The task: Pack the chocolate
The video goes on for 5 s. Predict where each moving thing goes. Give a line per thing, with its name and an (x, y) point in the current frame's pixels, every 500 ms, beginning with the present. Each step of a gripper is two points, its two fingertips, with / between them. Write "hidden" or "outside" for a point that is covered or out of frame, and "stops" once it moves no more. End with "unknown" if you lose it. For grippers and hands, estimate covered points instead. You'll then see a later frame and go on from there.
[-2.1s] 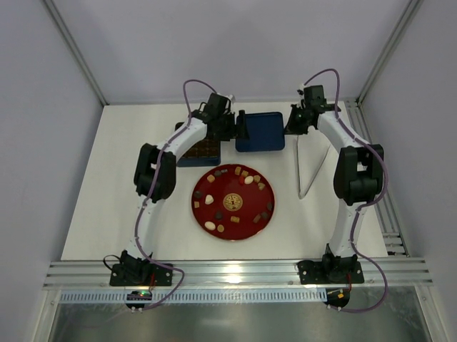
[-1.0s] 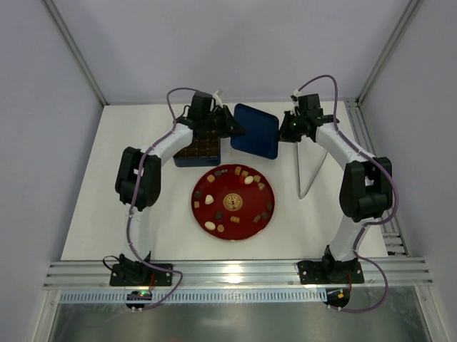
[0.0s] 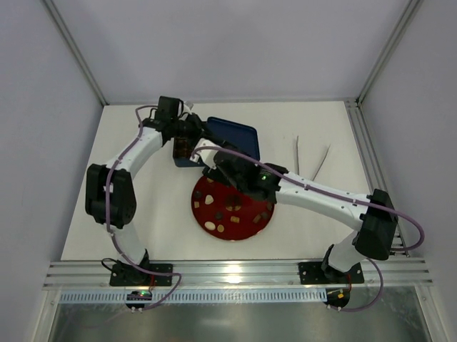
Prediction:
dark blue tin lid: (232, 140) (226, 141) (221, 145) (222, 138) (221, 123) (214, 110) (196, 125) (195, 125) (195, 129) (196, 134) (197, 136)
robot's left gripper: (220, 142)/(221, 141) (214, 145)/(214, 144) (206, 149)/(211, 140) (190, 139)/(203, 124) (165, 110)/(178, 95) (151, 121)/(167, 106) (156, 135)/(171, 122) (159, 141)/(175, 129) (161, 145)/(177, 133) (166, 147)/(181, 136) (166, 147)/(181, 136)
robot's right gripper: (222, 168)/(233, 152) (222, 163)/(228, 149) (221, 154)/(222, 153) (222, 149)/(223, 147) (222, 139)/(223, 138) (215, 109)/(216, 109) (203, 120)/(203, 121) (203, 123)/(203, 124) (202, 127)/(203, 128) (203, 131)/(203, 132) (205, 133)/(206, 136)

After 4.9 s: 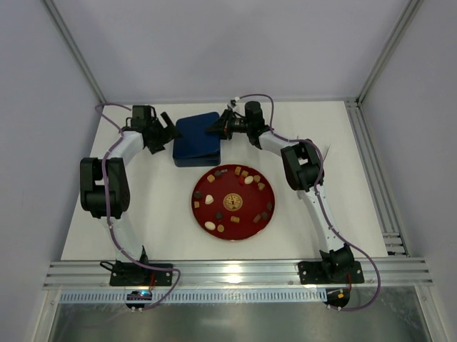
dark blue tin lid: (196, 135) (203, 137) (204, 138) (207, 138) (210, 139) (214, 139) (217, 139) (217, 139) (215, 136) stops
dark blue chocolate tin base: (197, 144) (197, 144) (197, 144) (198, 145) (202, 146) (206, 147) stops
robot's left gripper: (166, 147)/(181, 136) (166, 148)/(181, 137) (166, 148)/(181, 137) (166, 149)/(182, 138) (171, 151)/(186, 141) (175, 148)/(190, 138) (178, 148)/(193, 138) (180, 148)/(194, 138) stops
robot's right gripper: (204, 132)/(205, 135) (210, 135)/(211, 139) (212, 136)/(214, 140) (213, 135)/(217, 141) (216, 134)/(220, 141) (220, 133)/(225, 141) (224, 133)/(230, 142) (229, 136)/(235, 145) (229, 133)/(235, 138) (230, 138)/(235, 142) (231, 138)/(236, 141)

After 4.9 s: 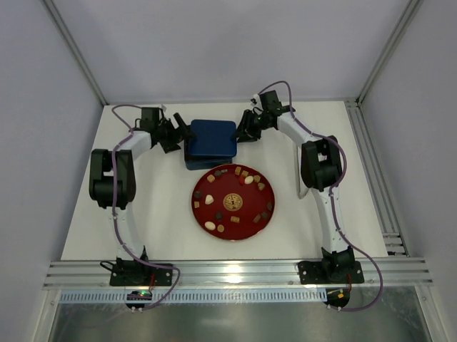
robot's left gripper: (181, 146)/(195, 136) (182, 145)/(196, 135) (184, 145)/(198, 135) (185, 147)/(199, 137) (184, 148)/(198, 139) (184, 149)/(197, 141) (183, 152)/(195, 145) (183, 153)/(193, 147) (183, 155)/(193, 149) (180, 160)/(190, 154) (180, 161)/(189, 156)
robot's right gripper: (231, 138)/(236, 141) (229, 135)/(234, 137) (226, 138)/(232, 139) (226, 138)/(231, 139) (224, 138)/(230, 139) (223, 139)/(230, 139) (222, 140)/(229, 139) (222, 142)/(228, 141) (222, 144)/(229, 143) stops

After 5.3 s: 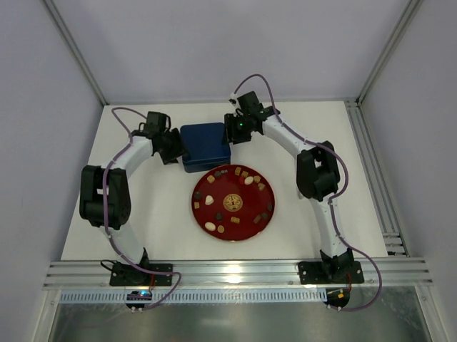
robot's left gripper: (179, 161)/(190, 155) (179, 155)/(193, 147) (180, 155)/(196, 145) (182, 155)/(199, 145) (183, 155)/(199, 146) (185, 154)/(200, 144) (186, 154)/(200, 145) (187, 155)/(201, 146) (188, 154)/(202, 146) (185, 157)/(200, 149) (184, 157)/(198, 150)
robot's right gripper: (223, 143)/(233, 142) (224, 115)/(238, 117) (219, 116)/(233, 121) (216, 115)/(228, 120) (215, 121)/(226, 125) (217, 122)/(223, 124) (218, 122)/(224, 124) (218, 124)/(227, 126) (221, 126)/(231, 130) (224, 130)/(235, 134) (232, 151)/(240, 153)

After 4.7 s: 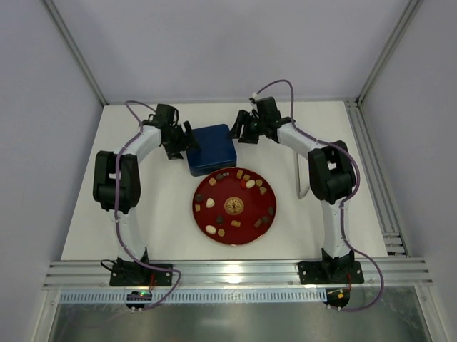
robot's left gripper: (184, 157)/(199, 149) (185, 157)/(198, 150) (187, 156)/(197, 151) (187, 156)/(195, 152) (186, 157)/(195, 153) (185, 158)/(195, 154) (185, 158)/(195, 153) (185, 157)/(195, 153) (183, 157)/(195, 152) (176, 155)/(193, 150) (163, 144)/(185, 138)
robot's right gripper: (227, 137)/(238, 141) (233, 154)/(240, 156) (234, 154)/(239, 155) (237, 154)/(242, 154) (241, 168)/(248, 167) (244, 159)/(251, 158) (232, 144)/(239, 143) (231, 154)/(236, 153) (230, 154)/(236, 153) (229, 143)/(237, 142) (250, 122)/(270, 121)

